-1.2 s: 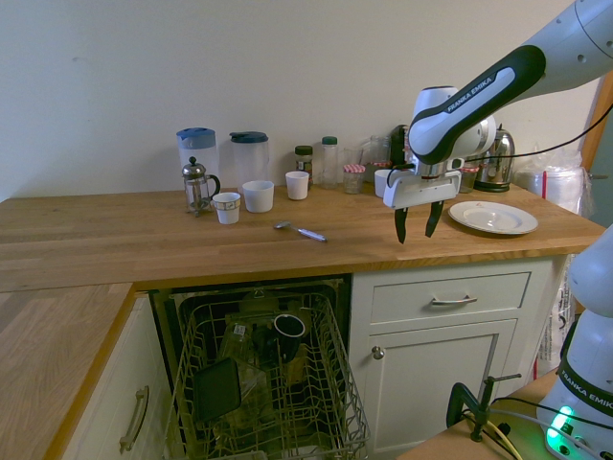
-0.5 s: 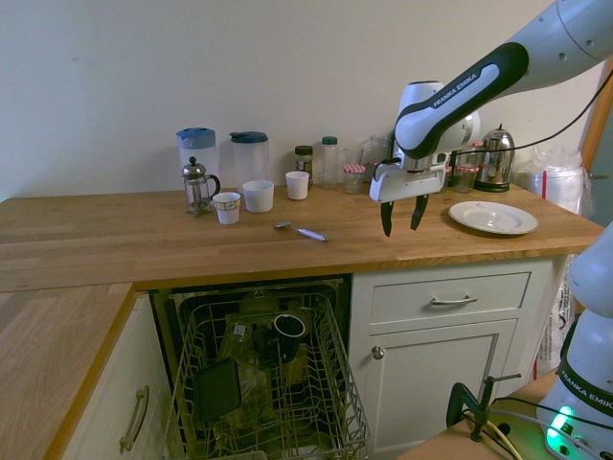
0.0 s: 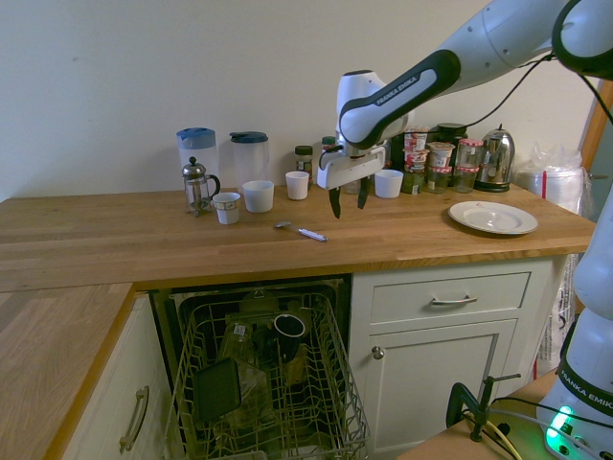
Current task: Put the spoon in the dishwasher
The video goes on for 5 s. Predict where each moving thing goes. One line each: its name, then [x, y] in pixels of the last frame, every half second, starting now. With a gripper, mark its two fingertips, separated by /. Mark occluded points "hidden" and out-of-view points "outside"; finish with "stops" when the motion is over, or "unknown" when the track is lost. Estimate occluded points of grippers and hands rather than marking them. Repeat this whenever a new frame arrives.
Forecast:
metal spoon with white handle: [301, 231] [301, 231] [301, 231] [301, 231] [301, 231] [301, 231] [301, 231] [303, 227] [309, 226] [314, 225] [318, 228]
robot gripper: [337, 218]/[360, 209] [301, 224]/[322, 215] [290, 228]/[311, 220] [289, 232]/[310, 224] [290, 234]/[309, 227] [291, 236]/[307, 230] [290, 233]/[299, 231] [299, 229]/[303, 227] [305, 227]/[309, 226] [311, 225]/[315, 224] [315, 227]/[319, 226]

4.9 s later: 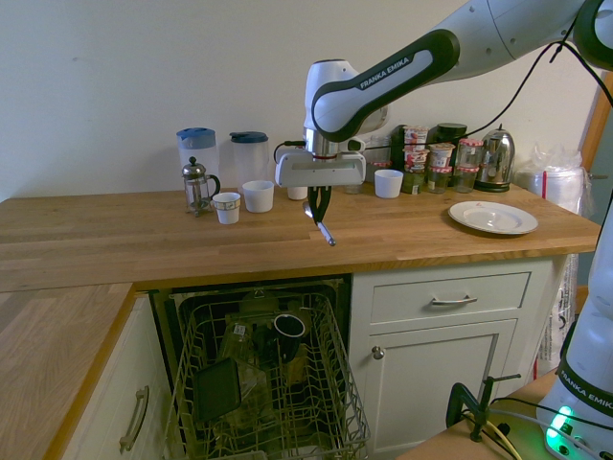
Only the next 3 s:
metal spoon with white handle: [319, 224] [312, 249] [316, 285] [315, 305] [314, 354] [316, 382] [317, 391]
robot gripper: [316, 223]/[320, 222] [310, 248]/[314, 248] [313, 283]/[317, 283] [312, 303]/[317, 302] [311, 350]/[315, 349] [314, 378]/[319, 377] [314, 387]/[319, 386]

